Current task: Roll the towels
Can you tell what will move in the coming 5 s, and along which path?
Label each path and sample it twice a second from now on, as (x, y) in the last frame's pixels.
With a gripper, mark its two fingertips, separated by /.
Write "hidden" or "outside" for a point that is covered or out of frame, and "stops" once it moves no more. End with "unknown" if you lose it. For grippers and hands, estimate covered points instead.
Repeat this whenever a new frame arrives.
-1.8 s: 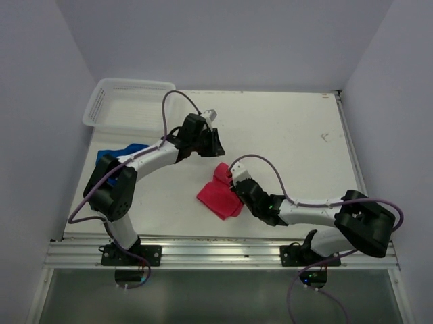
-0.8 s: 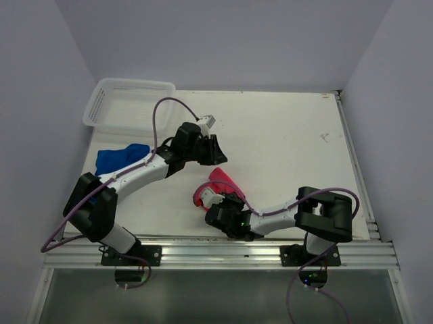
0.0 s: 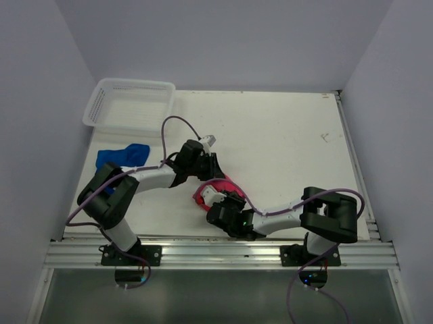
pink towel: (220, 196) (219, 197) (219, 198) (218, 198) (209, 200) (201, 201) (204, 202) (206, 203) stops
robot's left gripper: (221, 177)/(225, 177) (221, 177)/(225, 177) (220, 177)/(224, 177) (219, 178)/(223, 178) (210, 175)/(214, 175) (195, 158)/(199, 158) (195, 159)/(199, 159) (203, 173)/(207, 173) (203, 190)/(207, 190) stops
robot's right gripper: (230, 195)/(233, 191) (225, 188)/(239, 178) (230, 184)/(244, 179) (229, 193)/(238, 191) (225, 193)/(228, 192) (213, 196)/(216, 194) (217, 199)/(220, 196) (215, 203)/(217, 199) (215, 203)/(217, 199) (209, 206)/(219, 192) (214, 193)/(228, 183)

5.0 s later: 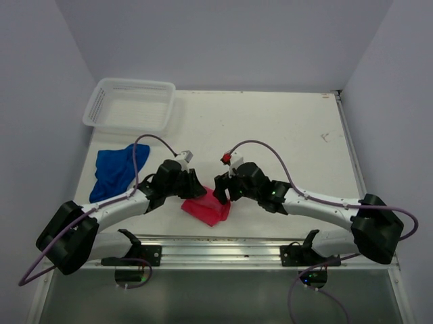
pink towel: (206, 206) (206, 206) (208, 206) (212, 191) (213, 193) (213, 194) (213, 195) (214, 196) (214, 197) (214, 198) (214, 201)
robot's left gripper: (202, 192)/(206, 191) (201, 192)/(205, 192) (202, 192)/(206, 192) (199, 161)/(203, 160) (206, 173)/(210, 173) (207, 183)/(211, 183) (206, 185)/(210, 185) (206, 186)/(209, 186) (206, 188)/(209, 188) (206, 186)/(210, 186) (210, 173)/(214, 173)
robot's right gripper: (213, 194)/(227, 184) (215, 208)/(224, 202) (220, 204)/(223, 202) (226, 193)/(230, 190) (223, 194)/(226, 191) (222, 199)/(227, 193) (212, 207)/(226, 192) (212, 195)/(224, 187) (215, 199)/(226, 191) (219, 198)/(224, 194) (220, 203)/(225, 199)

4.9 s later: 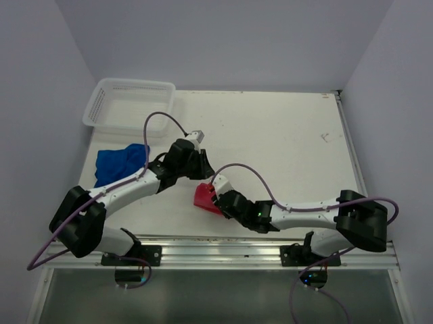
pink towel: (214, 200) (214, 203) (214, 205) (213, 207) (213, 208) (214, 209) (211, 210) (216, 202) (217, 195) stops
robot's left gripper: (210, 172)/(214, 173) (204, 188)/(208, 187) (202, 192)/(206, 192) (202, 193)/(206, 192) (201, 194)/(205, 194) (201, 194)/(205, 194) (197, 192)/(206, 192) (183, 171)/(201, 173) (182, 168)/(198, 180) (193, 174)/(203, 193) (203, 183)/(208, 203)
robot's right gripper: (220, 203)/(225, 198) (218, 206)/(222, 202) (216, 209)/(222, 202) (209, 213)/(220, 198) (210, 207)/(222, 193) (213, 212)/(223, 202) (216, 211)/(219, 208) (223, 203)/(226, 199) (222, 197)/(225, 192) stops

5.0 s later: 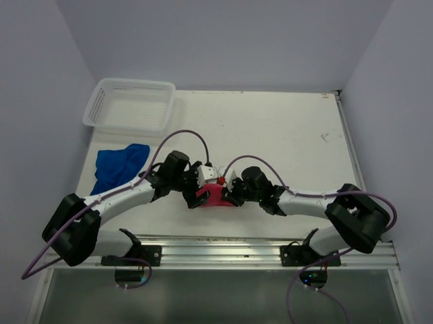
pink towel: (217, 195) (221, 194) (221, 194) (222, 194) (222, 194) (223, 195) (223, 196) (224, 197) (224, 198) (225, 199) (226, 193)
robot's left gripper: (203, 183)/(207, 203) (209, 180)/(213, 199) (211, 180)/(215, 200) (215, 187)/(216, 193) (217, 190)/(217, 194) (215, 188)/(216, 196) (213, 187)/(215, 200) (214, 184)/(216, 200) (215, 189)/(216, 205) (215, 194)/(216, 207) (219, 196)/(220, 204)
robot's right gripper: (222, 197)/(224, 192) (225, 197)/(227, 192) (225, 197)/(227, 192) (228, 196)/(230, 191) (229, 201)/(239, 185) (228, 191)/(241, 174) (231, 186)/(246, 169) (233, 185)/(248, 169) (235, 182)/(251, 166) (237, 179)/(254, 164) (251, 169)/(272, 159)

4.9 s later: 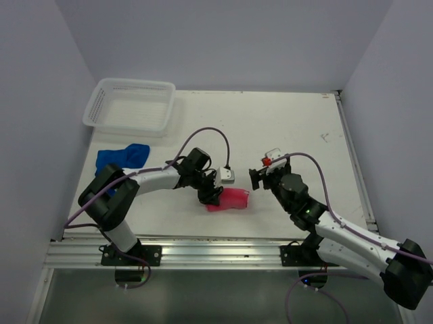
pink towel: (227, 199) (221, 151) (193, 108) (155, 95) (154, 112) (152, 116) stops
robot's left gripper: (219, 197)/(219, 204) (212, 171)/(216, 177) (187, 100)/(194, 104) (149, 103)/(156, 102) (150, 125)/(157, 123) (148, 127)/(156, 125) (144, 128)/(159, 124) (138, 119)/(156, 115) (118, 105)/(141, 102) (113, 155)/(136, 146) (114, 171)/(135, 160)
robot's right gripper: (250, 169)/(270, 159) (254, 169)/(275, 160) (251, 170)/(272, 162) (250, 172)/(270, 163) (248, 174)/(268, 165) (249, 174)/(268, 165) (249, 175)/(269, 166) (248, 174)/(267, 165) (244, 172)/(263, 163) (225, 165)/(242, 157) (228, 171)/(245, 163)

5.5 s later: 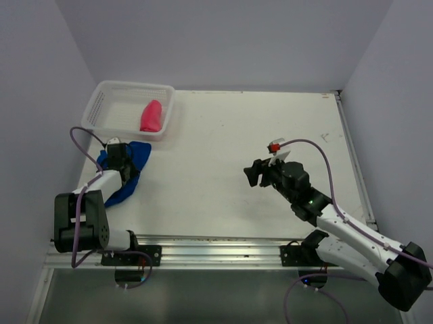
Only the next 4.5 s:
blue towel: (120, 172) (162, 171) (203, 171) (223, 160) (226, 159) (226, 159) (226, 159) (227, 159) (226, 159) (220, 157)
robot's left gripper: (130, 174)/(134, 172) (169, 170)/(169, 170) (221, 154)/(222, 154) (238, 138)/(257, 142) (199, 161)/(219, 163) (196, 192)/(208, 190) (199, 188)/(209, 186) (202, 183)/(207, 182) (204, 181)/(204, 181) (183, 166)/(183, 166)
robot's right gripper: (245, 169)/(260, 163) (256, 166)/(269, 163) (271, 156)/(283, 157) (291, 145)/(303, 149) (279, 149)/(293, 154) (275, 151)/(287, 154) stops

